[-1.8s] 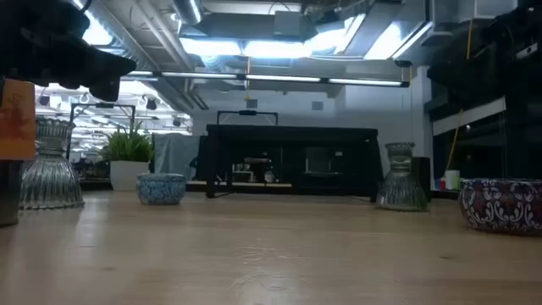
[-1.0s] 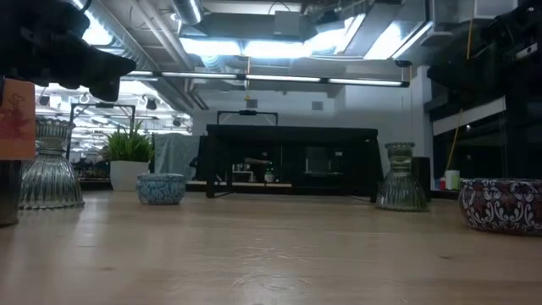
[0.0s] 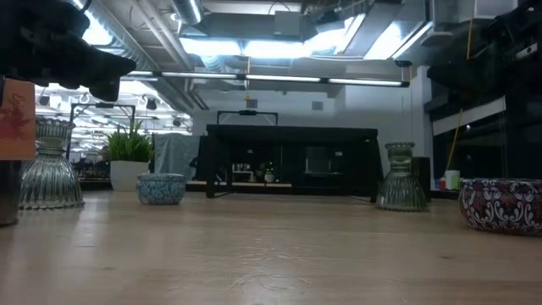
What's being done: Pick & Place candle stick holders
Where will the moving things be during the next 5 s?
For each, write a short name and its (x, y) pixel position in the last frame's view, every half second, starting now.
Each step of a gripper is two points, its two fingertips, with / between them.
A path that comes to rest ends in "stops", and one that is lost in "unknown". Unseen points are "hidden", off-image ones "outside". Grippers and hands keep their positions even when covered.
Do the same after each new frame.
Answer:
robot's left gripper: (132, 64)/(132, 64) (133, 62)/(133, 61) (134, 35)/(133, 35) (136, 13)/(136, 13) outside outside outside outside outside (193, 32)/(193, 32) (192, 56)/(193, 55)

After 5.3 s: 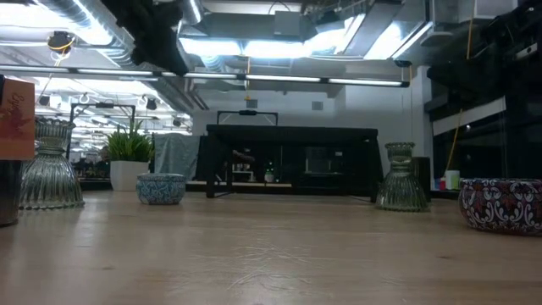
robot's left gripper: (183, 77)/(186, 75) (170, 101)/(177, 97) (161, 110)/(173, 105) (154, 130)/(167, 123) (154, 147)/(165, 144) (154, 148)/(164, 153) (153, 150)/(167, 152) (167, 150)/(177, 154) (164, 159)/(175, 164) (159, 171)/(173, 173) (158, 176)/(171, 177)

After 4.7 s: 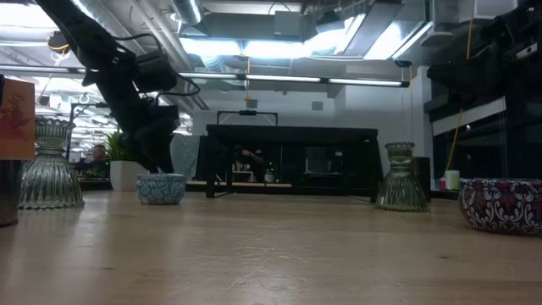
small pink patterned candle holder: hidden hidden hidden hidden hidden hidden hidden (158, 154) (164, 141) (187, 105) (205, 92)
robot's left gripper: (159, 174)/(172, 176) (159, 176)/(171, 177) (167, 179)/(179, 181) (161, 182)/(173, 186) (163, 183)/(173, 185) (163, 183)/(172, 185) (160, 182)/(171, 183) (158, 166)/(171, 165) (168, 142)/(181, 140) (190, 103)/(202, 100) (207, 91)/(219, 88)

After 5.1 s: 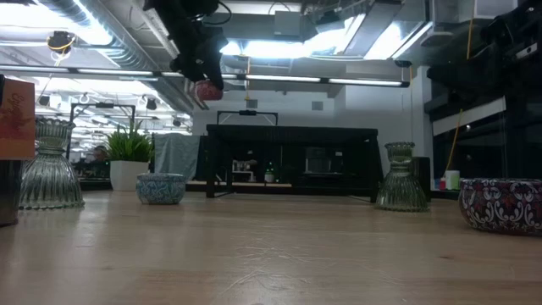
small pink patterned candle holder: (208, 91) (223, 106) (235, 114) (242, 123) (245, 129) stops
robot's left gripper: (210, 91)/(222, 89) (222, 106)/(235, 105) (239, 113)/(251, 111) (241, 126)/(253, 125) (246, 131)/(257, 129) (246, 131)/(258, 129) (244, 131)/(258, 129) (240, 116)/(254, 111) (237, 91)/(249, 85) (227, 85)/(232, 76) (220, 90)/(227, 76)

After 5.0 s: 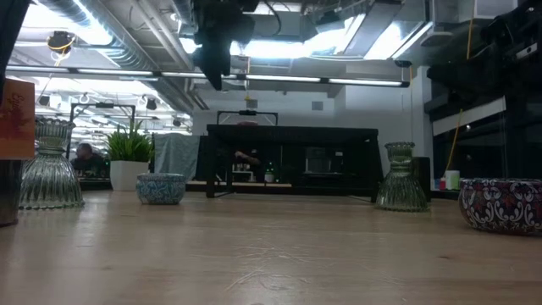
robot's left gripper: (220, 90)/(227, 76) (212, 81)/(219, 64) (176, 89)/(179, 70) (180, 104)/(190, 91) (176, 125)/(187, 116) (169, 142)/(180, 139) (155, 160)/(160, 158) (151, 178)/(159, 178) (157, 180)/(166, 181) (155, 186)/(165, 188) (161, 190)/(172, 192)

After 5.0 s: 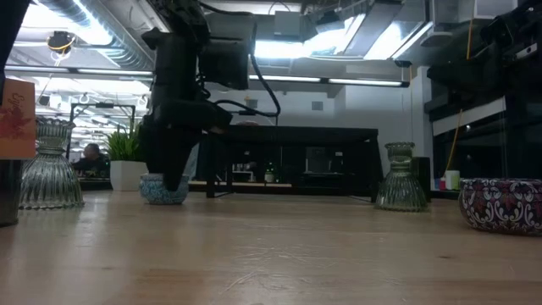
blue patterned candle holder: (164, 189) (164, 189) (164, 189) (164, 189) (163, 186) (164, 165) (183, 123) (206, 106) (213, 109) (220, 98) (234, 107)
robot's left gripper: (161, 190)/(172, 192) (159, 186)/(170, 188) (156, 184)/(166, 185) (157, 184)/(165, 185) (157, 184)/(165, 185) (157, 161)/(164, 159) (177, 121)/(187, 112) (196, 104)/(210, 97) (201, 109)/(220, 104) (208, 97)/(228, 92) (219, 106)/(239, 102)

